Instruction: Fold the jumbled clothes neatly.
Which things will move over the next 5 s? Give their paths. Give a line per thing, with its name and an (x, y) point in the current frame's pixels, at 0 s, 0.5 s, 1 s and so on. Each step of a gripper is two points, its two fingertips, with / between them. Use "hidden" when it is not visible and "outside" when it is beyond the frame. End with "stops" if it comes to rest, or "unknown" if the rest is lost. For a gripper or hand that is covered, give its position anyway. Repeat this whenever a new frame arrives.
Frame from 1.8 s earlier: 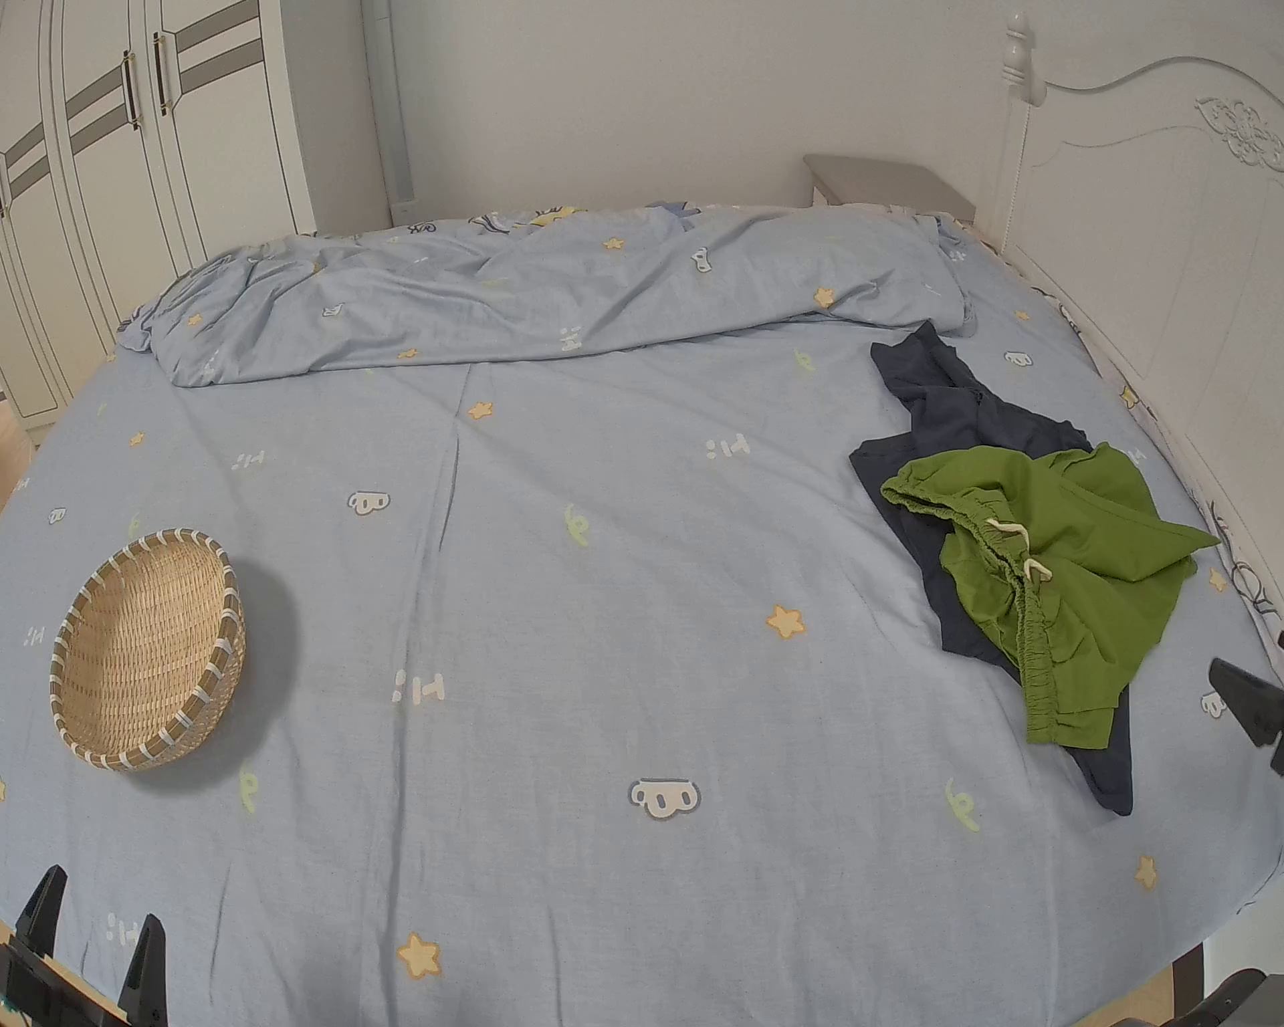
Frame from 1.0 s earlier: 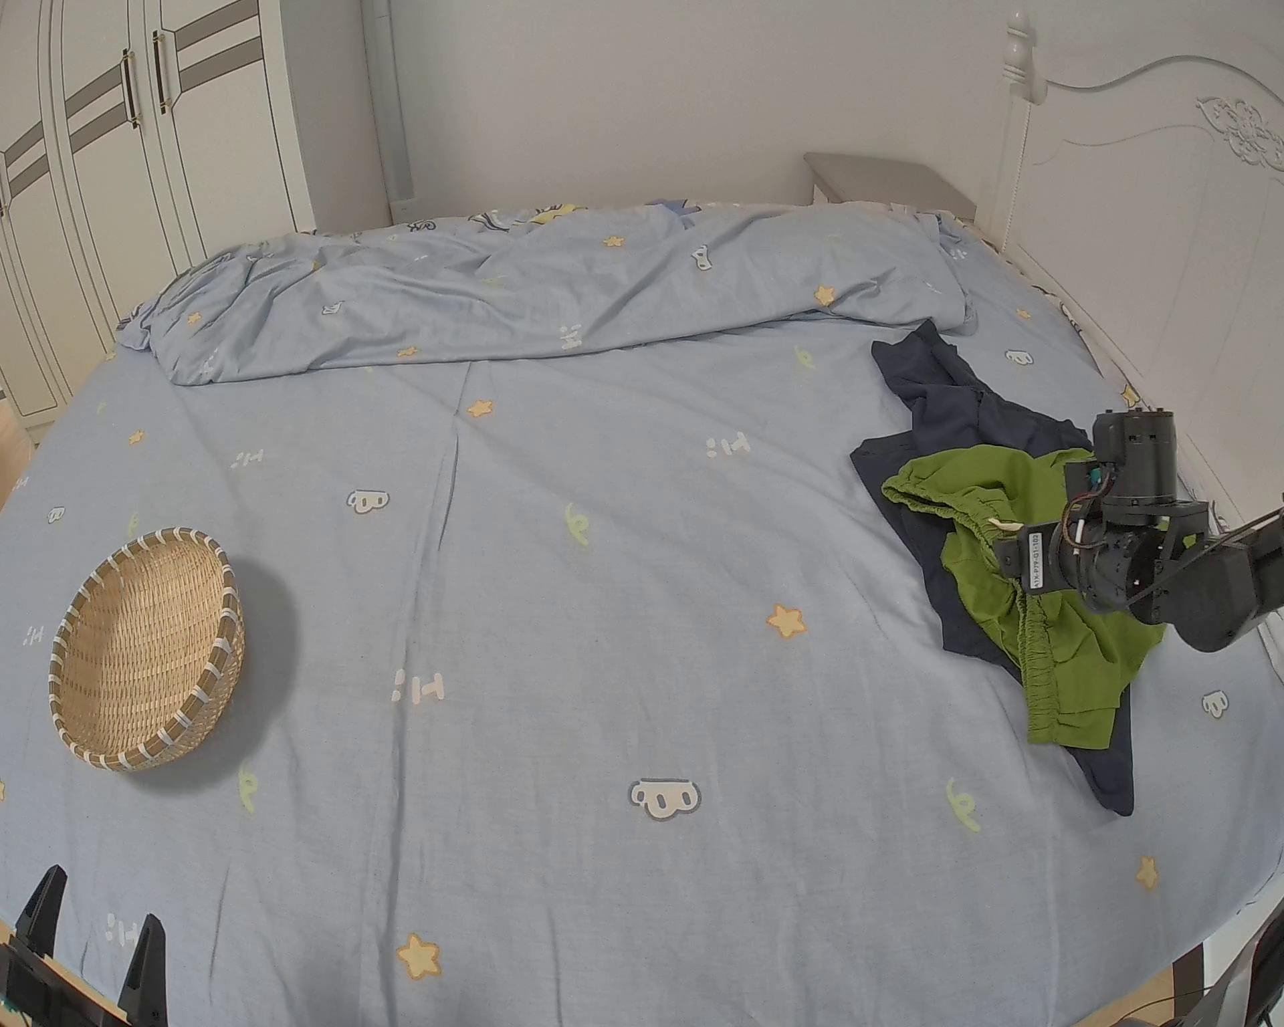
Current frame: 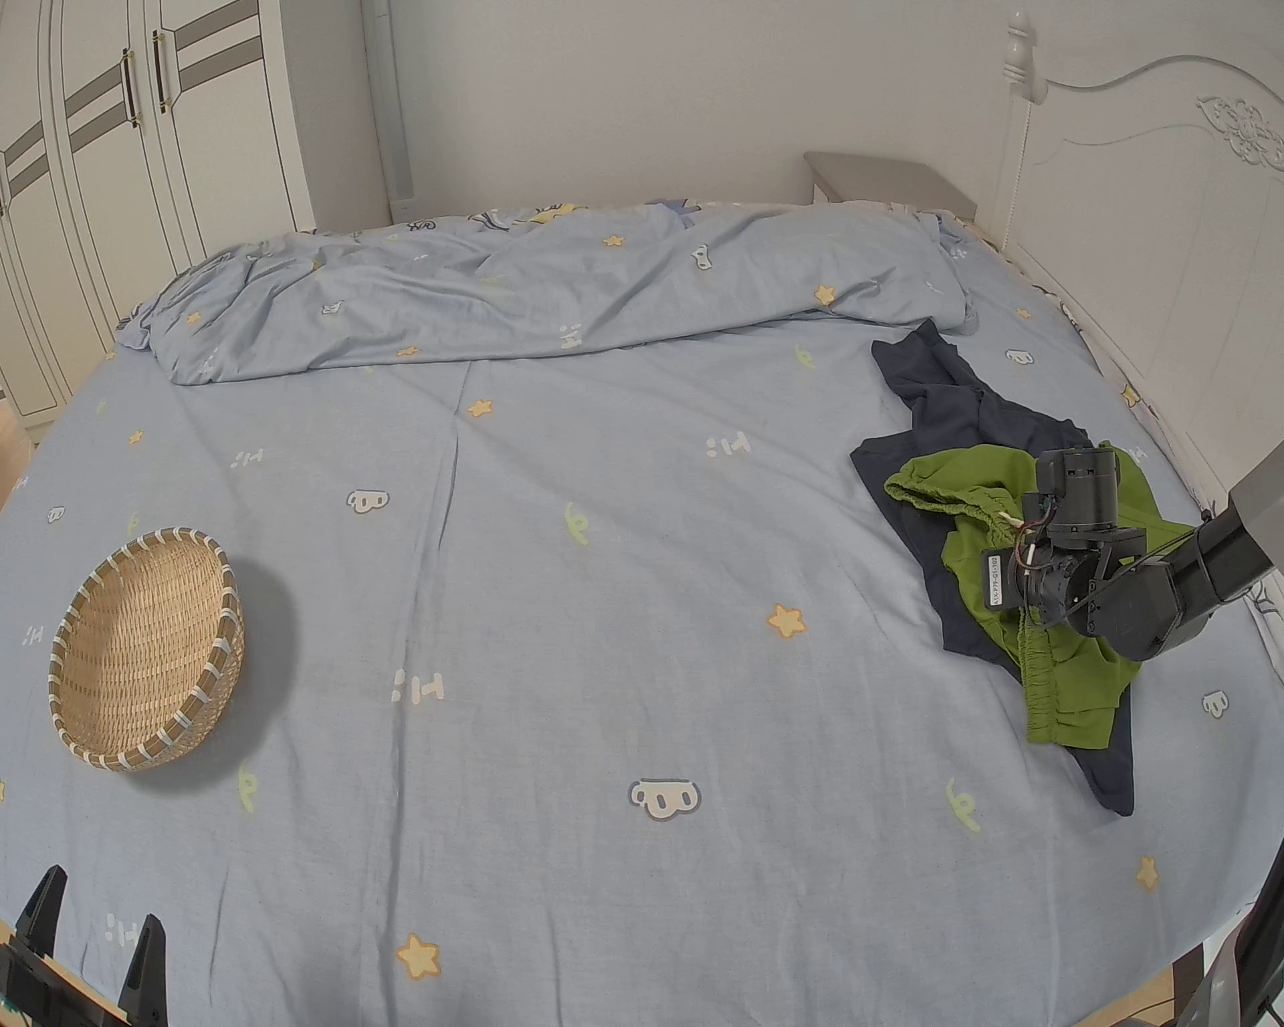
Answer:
green drawstring shorts: (1055, 566) (1048, 576) (998, 598) (872, 636) (742, 658) (714, 677) (692, 693) (682, 698) stops
robot's left gripper: (63, 865)/(156, 916) (63, 865)/(156, 916) (63, 865)/(156, 916) (63, 865)/(156, 916) (63, 865)/(156, 916) (63, 865)/(156, 916) (63, 865)/(156, 916) (61, 863)/(156, 916) (16, 818)/(92, 870) (97, 699)/(157, 727) (329, 741)/(408, 765)
robot's right gripper: (1009, 556)/(1018, 555) (993, 551)/(1001, 549) (865, 543)/(875, 542) (670, 521)/(684, 519) (517, 433)/(533, 435) (497, 519)/(512, 520) (448, 621)/(590, 607) (700, 561)/(827, 566) (906, 566)/(1011, 584) (969, 561)/(1062, 584) (999, 589)/(1085, 608)

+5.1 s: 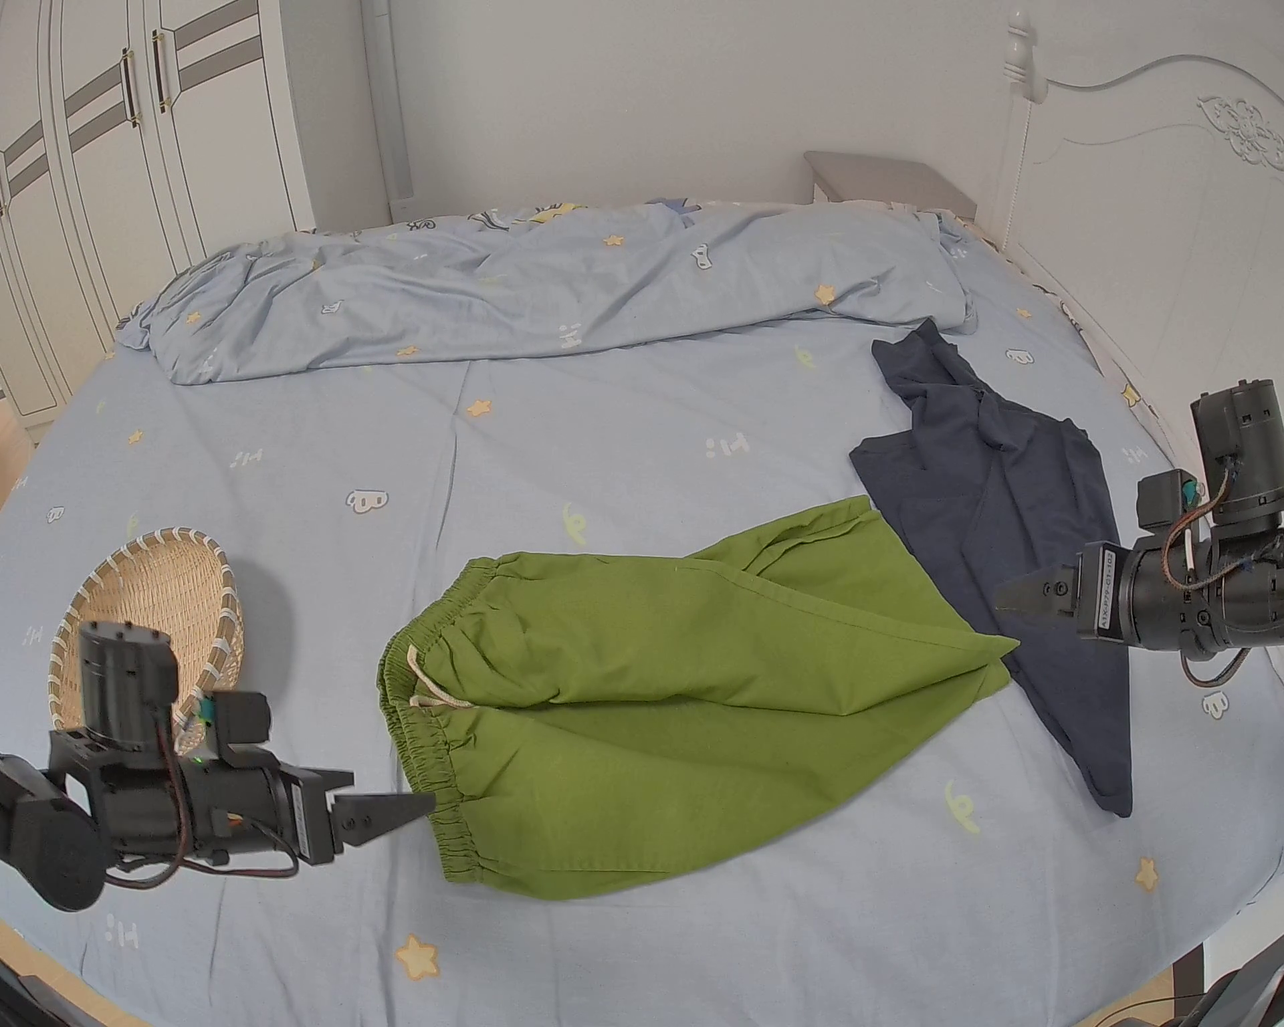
green drawstring shorts: (682, 698) (682, 698) (682, 698) (682, 698) (682, 696) (672, 692) (634, 714) (610, 725) stops
robot's left gripper: (351, 770)/(429, 795) (404, 854)/(480, 883) (435, 851)/(511, 882) (452, 844)/(527, 873) (470, 851)/(481, 856) (421, 847)/(427, 849) (327, 852)/(333, 854) (299, 858)/(305, 859) (303, 864)/(308, 865) stops
robot's right gripper: (999, 596)/(1085, 613) (998, 610)/(1084, 624) (994, 625)/(1080, 636) (993, 626)/(1080, 637) (993, 629)/(1079, 639) (993, 630)/(1079, 640) (972, 674)/(1056, 680) (937, 719)/(1000, 728) (947, 771)/(986, 769) (910, 779)/(950, 770) (894, 785)/(934, 771)

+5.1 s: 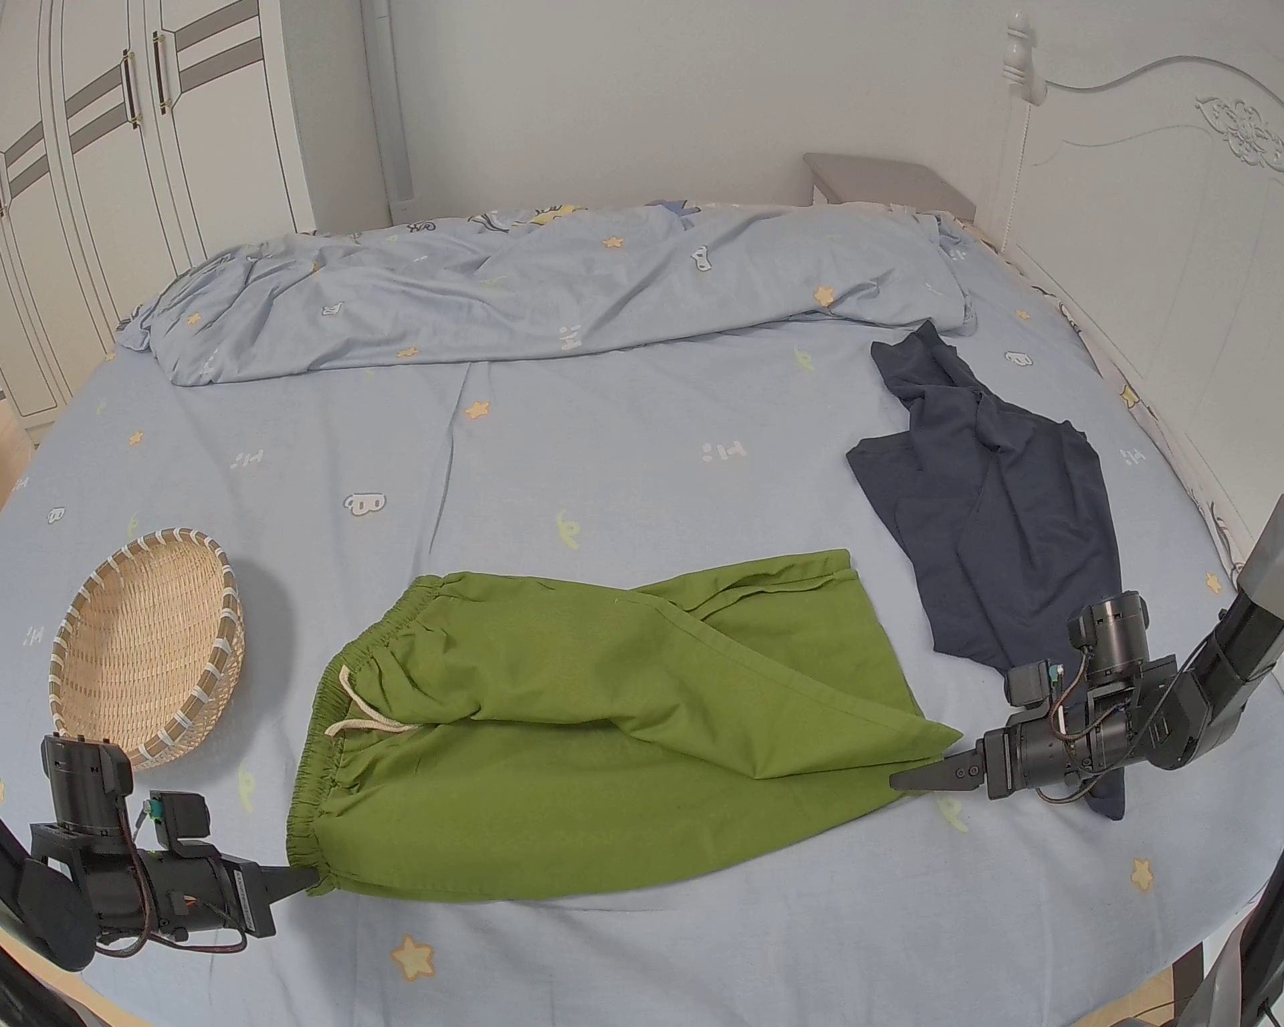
green drawstring shorts: (610, 728) (608, 728) (613, 764) (619, 799) (618, 829) stops
robot's left gripper: (308, 870)/(313, 872) (298, 863)/(304, 864) (278, 852)/(283, 853) (273, 877)/(278, 880) (283, 924)/(288, 927) (276, 921)/(313, 942) (259, 905)/(330, 943) (230, 790)/(289, 783) (221, 611)/(289, 560) (355, 628)/(434, 593) (396, 656)/(475, 627)
robot's right gripper: (891, 786)/(931, 773) (916, 778)/(919, 777) (935, 808)/(939, 806) (980, 891)/(984, 888) (962, 937)/(967, 933) (960, 953)/(966, 948) (937, 967)/(990, 919) (980, 876)/(1034, 826) (1010, 742)/(1071, 702) (1008, 721)/(1071, 684) (1001, 728)/(1065, 690)

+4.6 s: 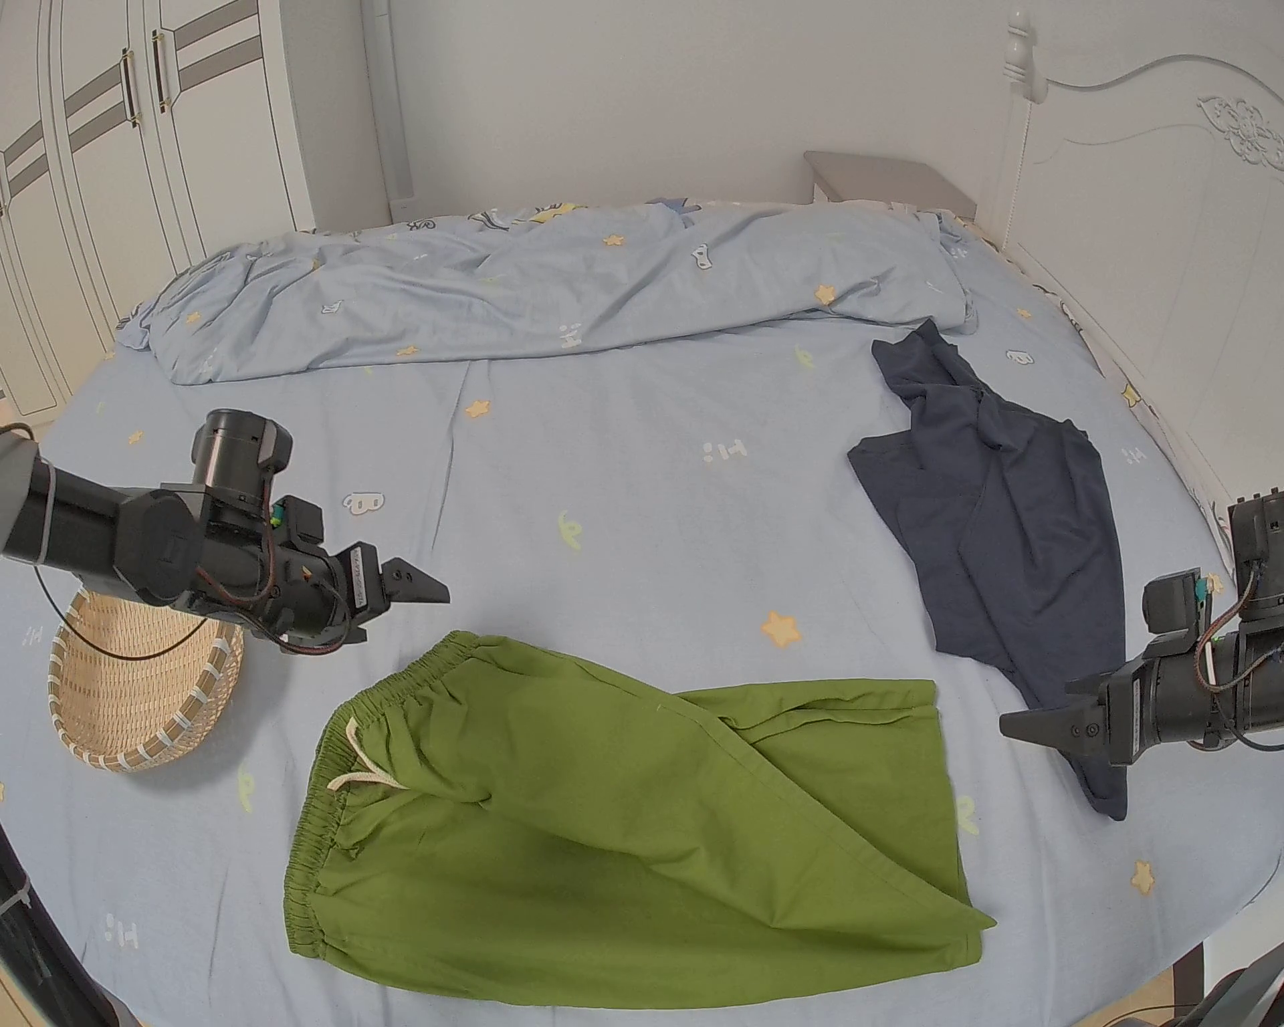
green drawstring shorts: (624, 836) (624, 836) (623, 835) (619, 828) (615, 821) (614, 818) (614, 818) (614, 818) (612, 813) (626, 782) (630, 747)
robot's left gripper: (368, 630)/(447, 597) (401, 659)/(472, 633) (434, 655)/(438, 653) (390, 616)/(395, 614) (379, 608)/(384, 606) (381, 609)/(385, 607) (380, 608)/(385, 607) (379, 607)/(384, 606) (374, 603)/(379, 601) (347, 589)/(351, 587) (312, 557)/(317, 554)
robot's right gripper: (1005, 723)/(1068, 686) (1001, 729)/(1064, 691) (999, 731)/(1063, 693) (990, 736)/(1055, 705) (962, 824)/(1022, 797) (946, 892)/(1007, 852) (919, 896)/(978, 855) (947, 887)/(954, 883) (954, 834)/(959, 831) (946, 601)/(952, 599) (896, 500)/(903, 498)

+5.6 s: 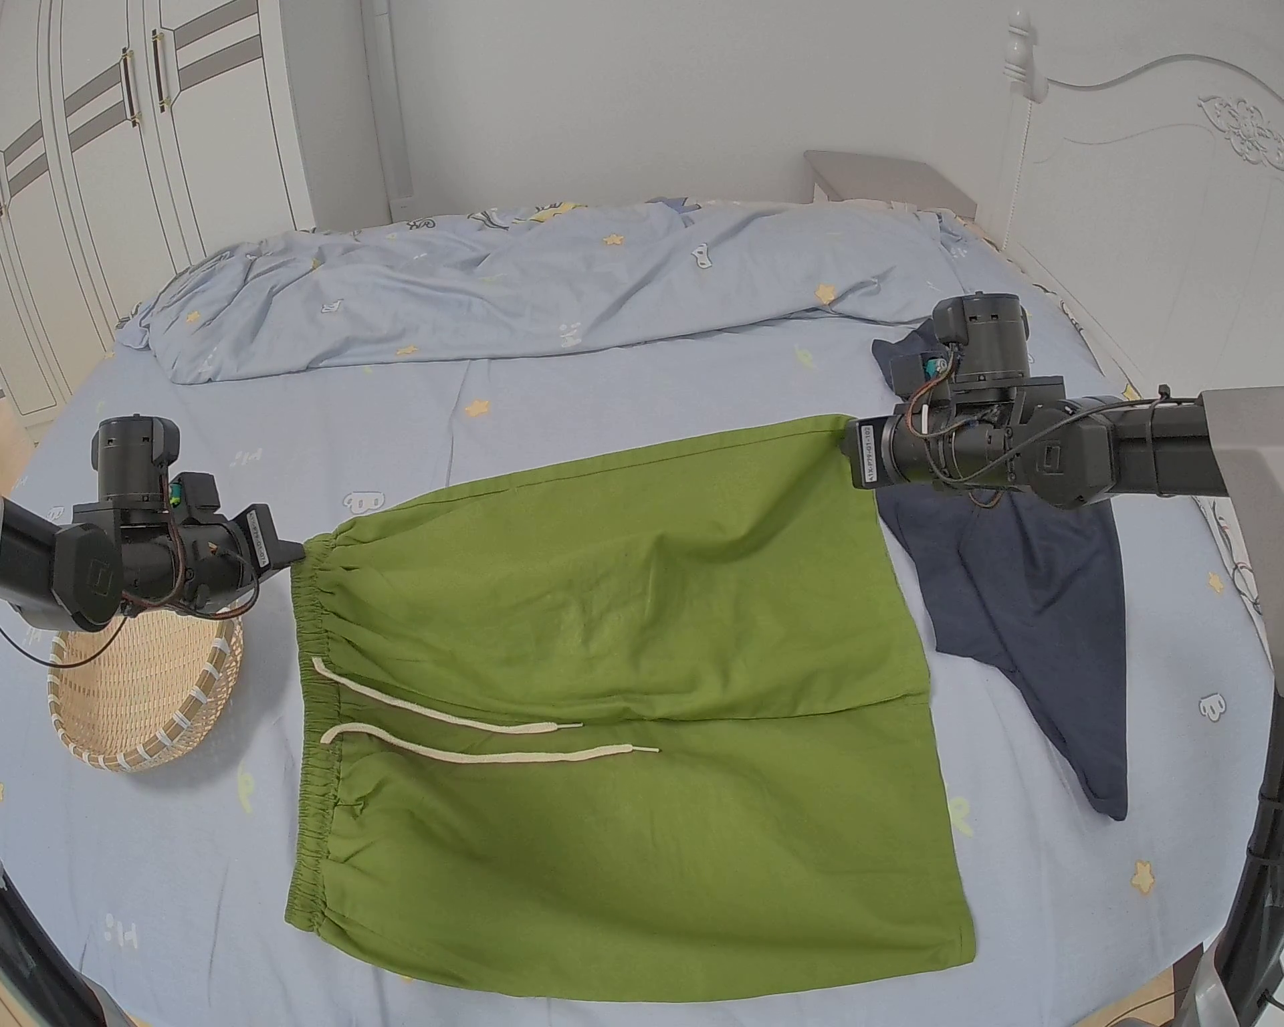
robot's left gripper: (297, 552)/(300, 550) (287, 557)/(291, 555) (300, 553)/(304, 551) (286, 563)/(341, 539) (266, 537)/(341, 501) (278, 730)/(338, 690) (294, 901)/(350, 889) (312, 935)/(369, 922) (301, 905)/(355, 886) (309, 895)/(314, 893) (278, 896)/(283, 895)
robot's right gripper: (844, 445)/(851, 443) (822, 439)/(829, 438) (815, 452)/(822, 451) (768, 473)/(852, 459) (800, 455)/(887, 455) (900, 638)/(989, 639) (954, 710)/(1038, 708) (957, 717)/(1041, 715) (957, 721)/(1041, 718) (957, 717)/(1040, 714) (940, 806)/(1011, 800)

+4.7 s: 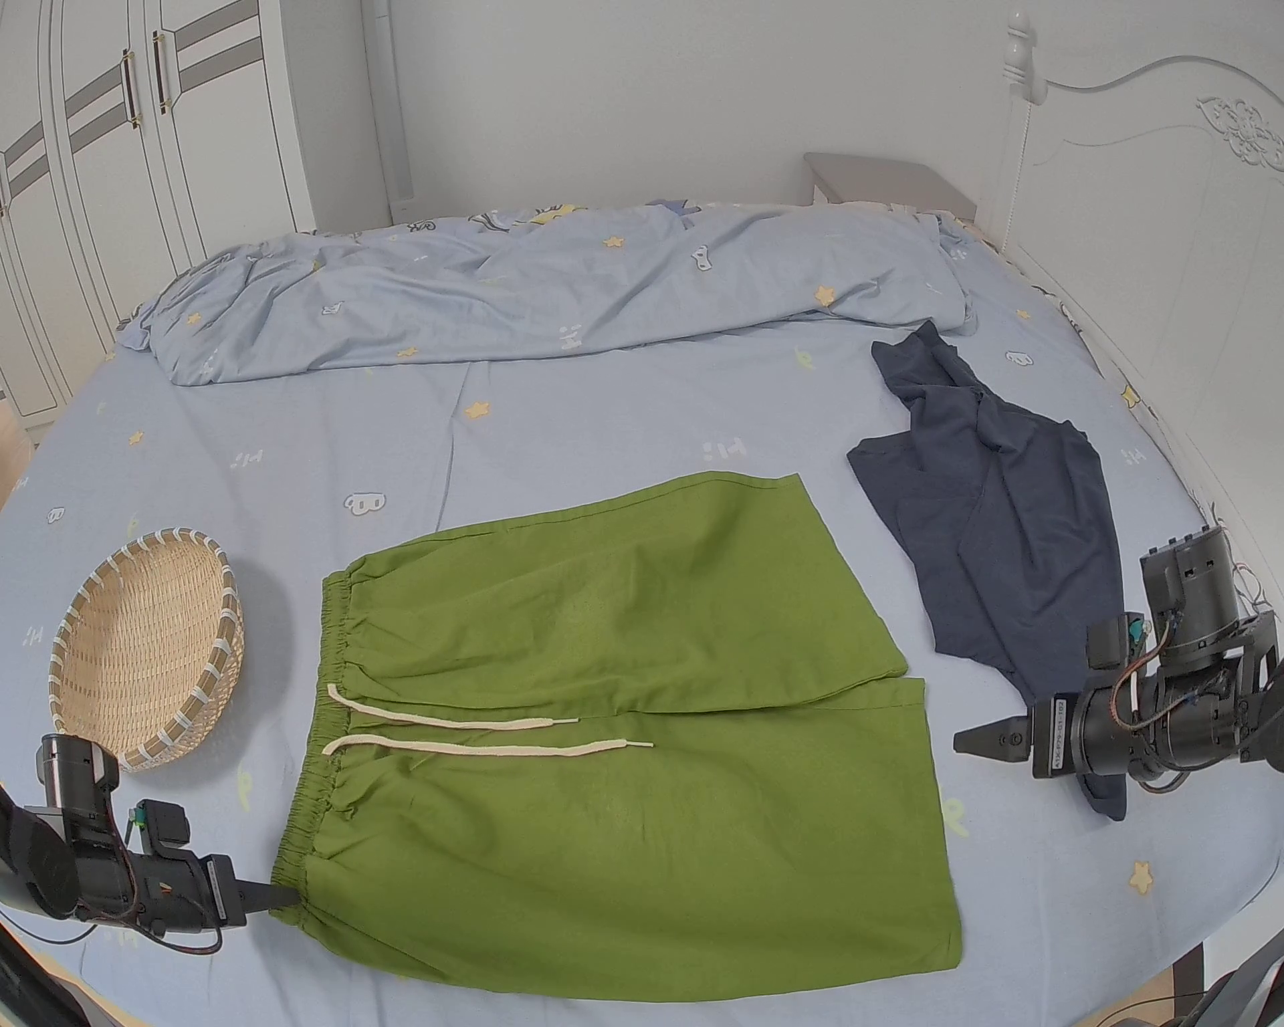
green drawstring shorts: (624, 740) (620, 742) (620, 742) (620, 742) (620, 742) (624, 752) (623, 742) (623, 705) (624, 651) (626, 596) (630, 590)
robot's left gripper: (291, 894)/(296, 893) (279, 899)/(284, 898) (283, 903)/(288, 902) (285, 905)/(291, 904) (284, 903)/(289, 902) (281, 905)/(286, 904) (275, 894)/(280, 894) (249, 747)/(253, 743) (246, 592)/(250, 586) (244, 607)/(248, 602) (243, 621)/(247, 617)
robot's right gripper: (959, 740)/(1041, 735) (927, 856)/(990, 848) (899, 956)/(952, 937) (880, 989)/(933, 963) (889, 981)/(921, 965) (936, 1004)/(940, 1002) (949, 953)/(953, 950) (960, 792)/(963, 790) (951, 559)/(958, 559) (883, 448)/(892, 449) (922, 424)/(930, 426)

